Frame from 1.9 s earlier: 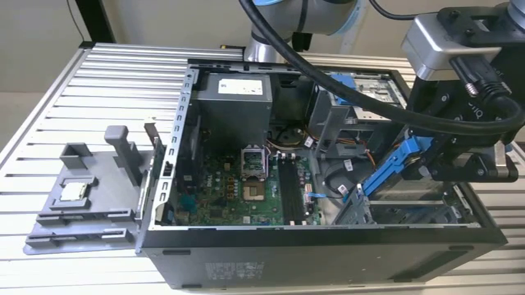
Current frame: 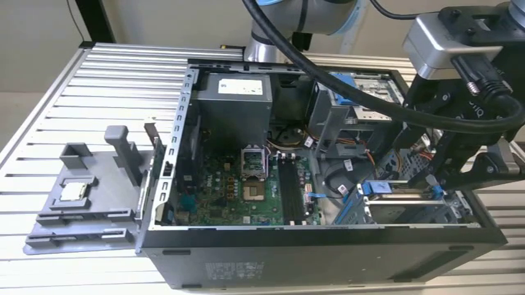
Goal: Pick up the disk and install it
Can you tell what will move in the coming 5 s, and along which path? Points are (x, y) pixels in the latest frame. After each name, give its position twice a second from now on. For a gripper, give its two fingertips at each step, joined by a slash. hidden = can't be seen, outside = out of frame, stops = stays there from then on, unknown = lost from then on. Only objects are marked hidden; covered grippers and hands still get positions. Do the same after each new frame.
gripper: (404, 130)/(433, 193) (406, 130)/(437, 192) (407, 130)/(439, 192) (407, 130)/(439, 191) (407, 130)/(440, 190) (408, 129)/(441, 188) (410, 130)/(444, 189) (411, 130)/(447, 189) (415, 130)/(452, 189) (418, 131)/(456, 189) (420, 132)/(459, 189)

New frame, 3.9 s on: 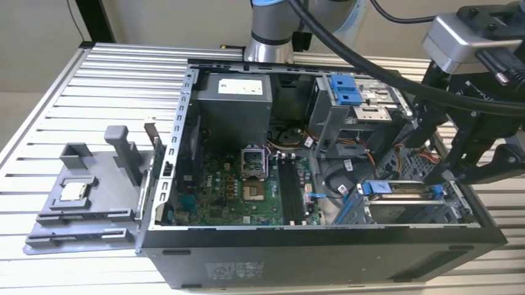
gripper: (414, 130)/(451, 189) (417, 131)/(455, 189) (419, 132)/(458, 189) (422, 133)/(462, 189) (422, 133)/(462, 189) (422, 133)/(462, 190) (422, 133)/(461, 190) (421, 133)/(461, 190) (422, 133)/(462, 190) (432, 134)/(474, 190) (432, 136)/(475, 192)

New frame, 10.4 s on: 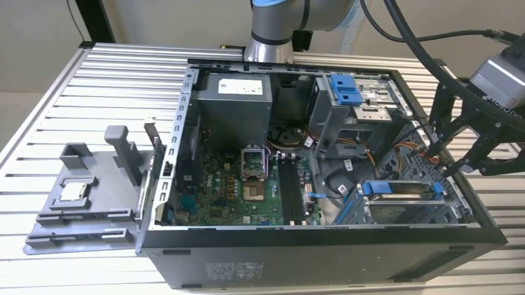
gripper: (426, 136)/(477, 183) (426, 135)/(476, 183) (426, 134)/(476, 181) (427, 133)/(477, 180) (444, 160)/(444, 160) (444, 160)/(444, 160) (444, 161)/(444, 161) (445, 162)/(445, 162) (443, 163)/(443, 163) stops

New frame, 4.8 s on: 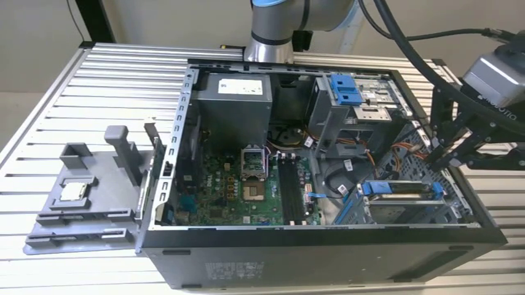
gripper: (439, 164)/(439, 164) (439, 164)/(439, 164) (437, 165)/(437, 165) (437, 167)/(437, 167) (437, 168)/(437, 168) (432, 168)/(432, 168) (431, 168)/(431, 168) (429, 168)/(429, 168) (423, 168)/(423, 168) (418, 168)/(418, 168) (419, 169)/(419, 169)

